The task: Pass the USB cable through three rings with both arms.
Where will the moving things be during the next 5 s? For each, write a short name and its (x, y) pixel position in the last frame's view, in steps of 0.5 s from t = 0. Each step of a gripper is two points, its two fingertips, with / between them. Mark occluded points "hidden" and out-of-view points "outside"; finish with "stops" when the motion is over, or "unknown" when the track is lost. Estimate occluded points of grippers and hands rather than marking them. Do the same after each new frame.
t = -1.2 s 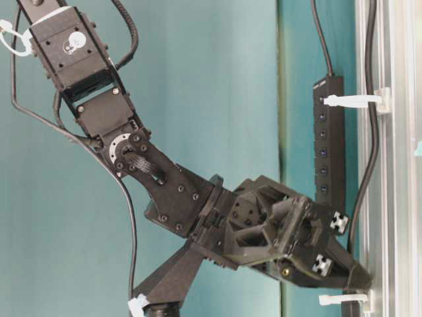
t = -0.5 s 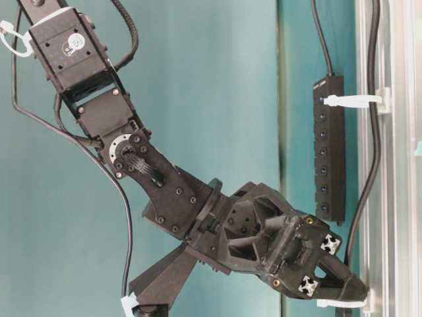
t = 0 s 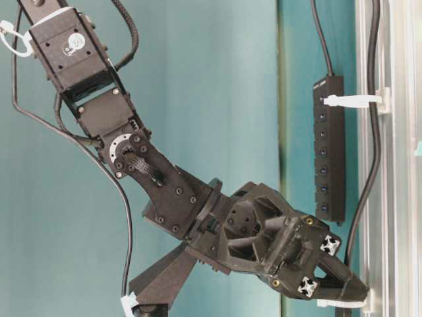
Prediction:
black USB cable: (376, 160) (376, 160) (377, 161) (377, 162) (376, 162) (375, 163) (372, 164) (369, 166) (368, 168) (366, 169) (365, 170)
black gripper: (368, 293)/(365, 289) (368, 293)/(365, 289) (369, 293)/(365, 289) (369, 294)/(365, 289) (372, 293)/(359, 285) (380, 286)/(340, 267) (369, 272)/(328, 254) (288, 263)/(270, 254) (208, 210)/(204, 209) (185, 181)/(182, 181) (183, 179)/(179, 180)

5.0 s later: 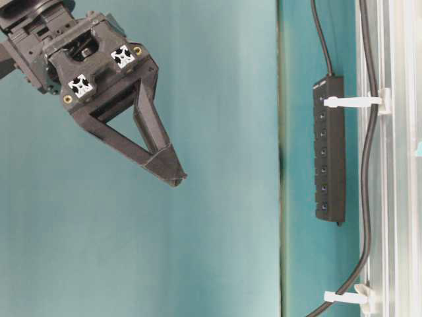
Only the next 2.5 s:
black gripper: (183, 179)/(179, 180) (183, 179)/(179, 180) (183, 179)/(179, 180) (183, 179)/(179, 180) (184, 178)/(181, 179) (192, 172)/(189, 174)

